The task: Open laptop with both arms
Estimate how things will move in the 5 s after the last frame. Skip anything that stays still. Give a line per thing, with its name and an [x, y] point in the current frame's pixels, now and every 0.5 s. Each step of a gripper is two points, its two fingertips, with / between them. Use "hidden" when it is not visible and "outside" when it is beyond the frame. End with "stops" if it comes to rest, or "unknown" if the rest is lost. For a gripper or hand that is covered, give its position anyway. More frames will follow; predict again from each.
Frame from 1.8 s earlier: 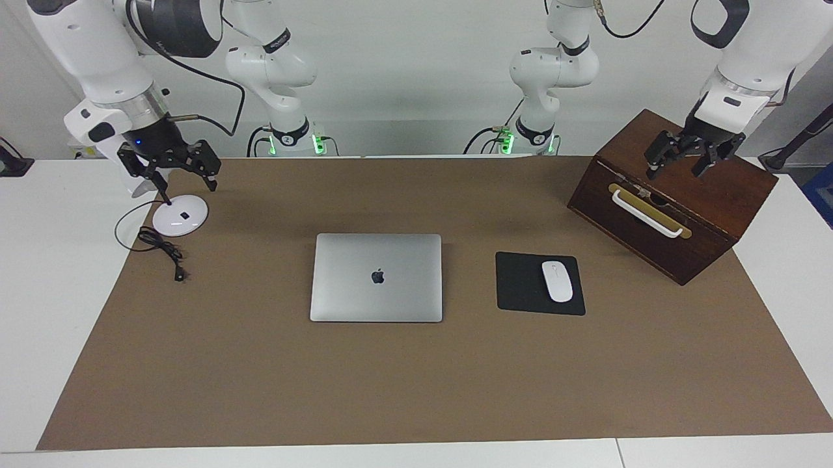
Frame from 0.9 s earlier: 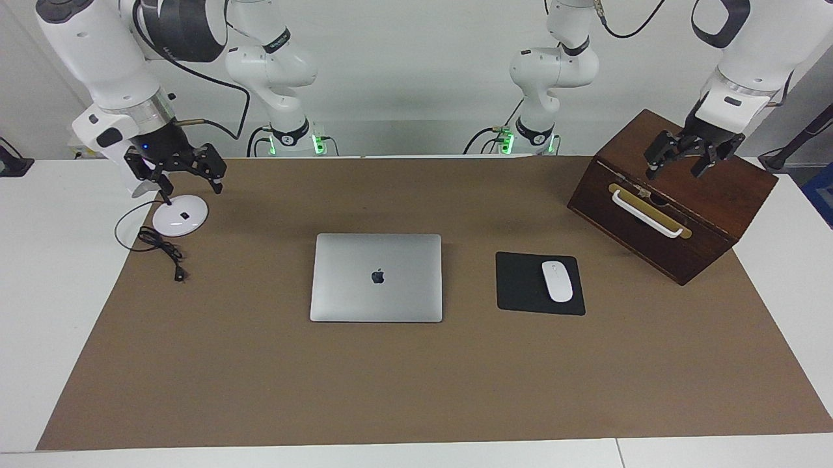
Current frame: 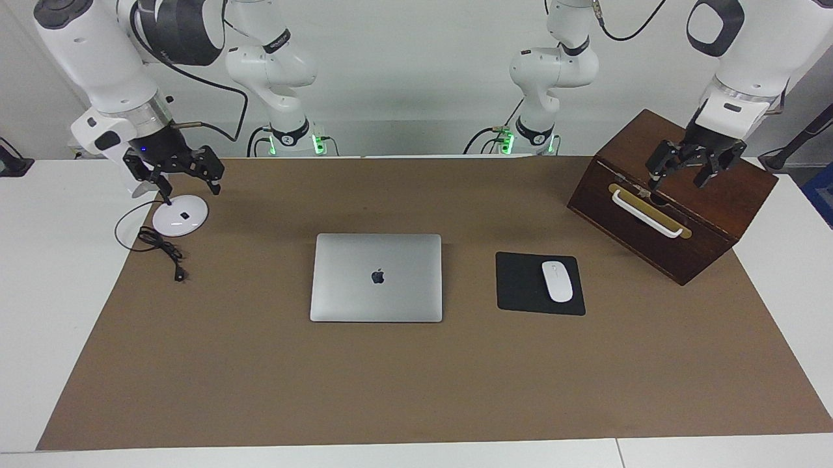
robot's left gripper: [655, 186]/[697, 183] [654, 188]/[694, 185] [665, 192]/[678, 190] [670, 191]/[670, 191] [656, 197]/[656, 197] [613, 206]/[614, 206] [564, 211]/[565, 211] [516, 212]/[516, 212] [495, 216]/[495, 216] [471, 231]/[472, 231] [451, 225]/[452, 225]
robot's right gripper: [170, 192]/[216, 192] [171, 192]/[216, 192] [172, 193]/[217, 192] [169, 193]/[213, 193] [172, 204]/[214, 204] [217, 212]/[251, 211] [297, 213]/[324, 213] [339, 213]/[357, 214] [357, 219]/[371, 222] stops

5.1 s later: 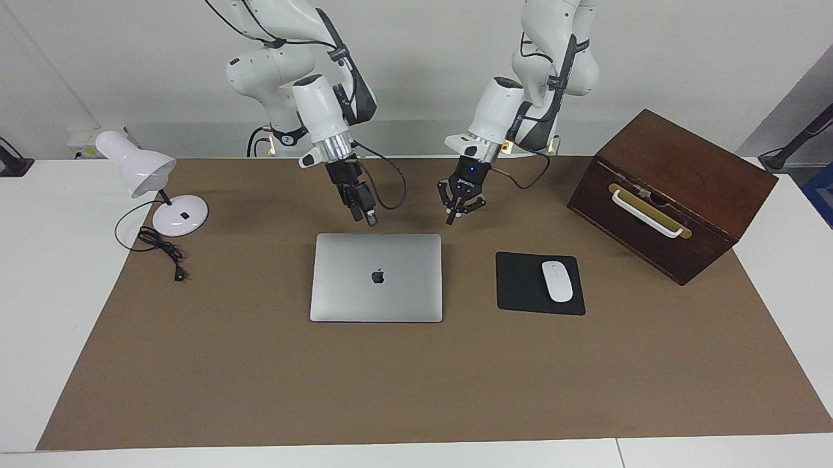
robot's left gripper: [449, 224]/[449, 224] [442, 229]/[443, 229] [437, 240]/[438, 240] [438, 243]/[438, 243] [436, 250]/[437, 250] stops

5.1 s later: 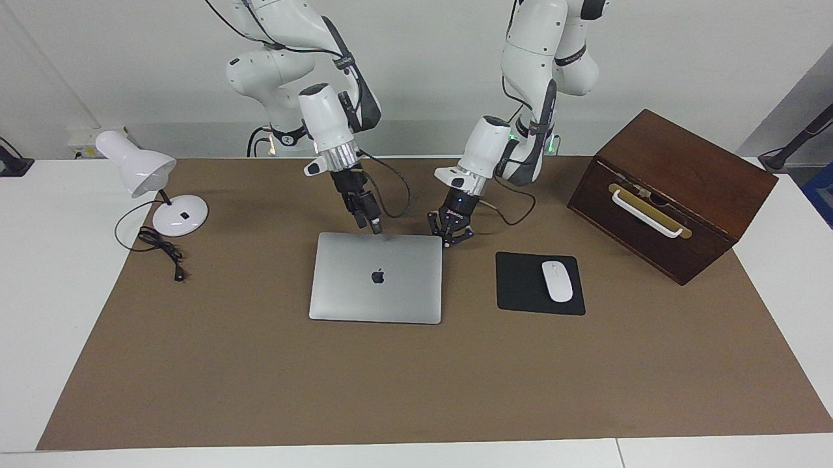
robot's right gripper: [364, 228]/[378, 233] [364, 228]/[378, 233] [364, 228]/[378, 233] [365, 230]/[378, 236] [365, 234]/[380, 241] [371, 243]/[386, 250] [377, 246]/[394, 255] [377, 245]/[398, 255] [365, 247]/[389, 259] [349, 248]/[378, 258] [339, 246]/[369, 257]

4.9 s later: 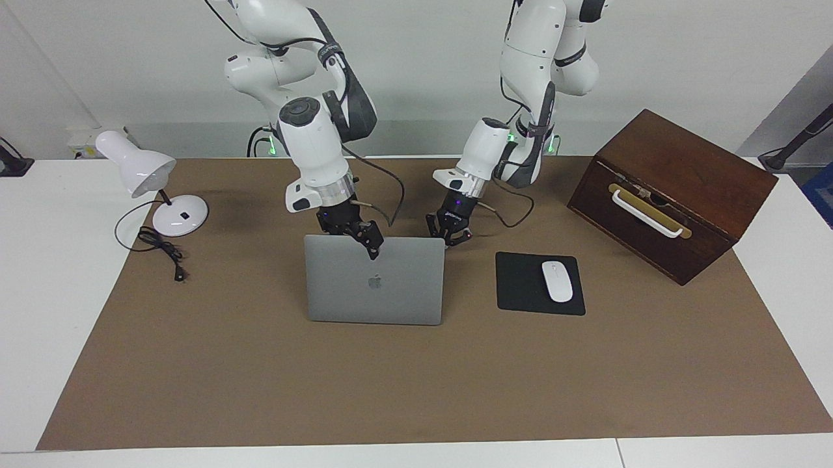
robot's right gripper: [344, 246]/[373, 257] [323, 247]/[355, 257] [311, 249]/[345, 259] [304, 252]/[339, 261] [296, 256]/[332, 264] [292, 259]/[329, 267] [276, 262]/[315, 270] [240, 264]/[283, 268] [171, 247]/[220, 245] [143, 219]/[195, 216] [139, 193]/[189, 194]

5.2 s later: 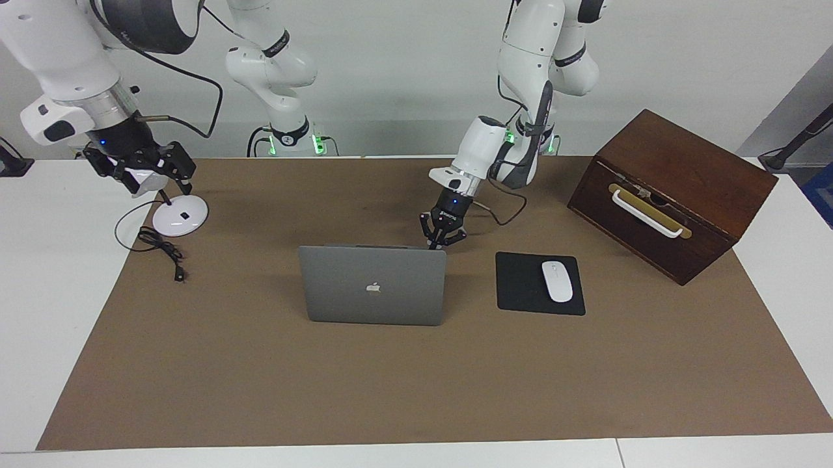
robot's left gripper: [429, 256]/[429, 256] [428, 252]/[429, 252] [441, 234]/[441, 234] [458, 219]/[458, 219] [483, 202]/[483, 202] [518, 181]/[518, 181] [561, 150]/[561, 150] [594, 145]/[599, 146] [607, 138]/[643, 139] [641, 145]/[682, 144] [652, 162]/[695, 160]

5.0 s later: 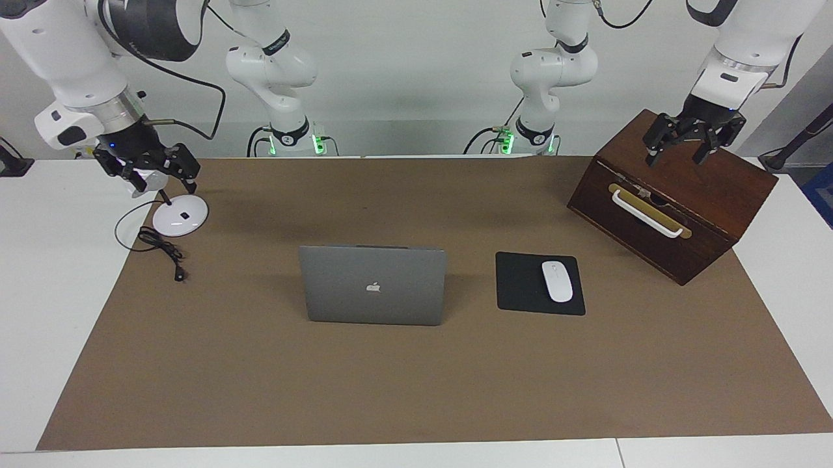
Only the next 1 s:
robot's left gripper: [652, 162]/[695, 159] [650, 179]/[692, 177] [644, 180]/[687, 178]

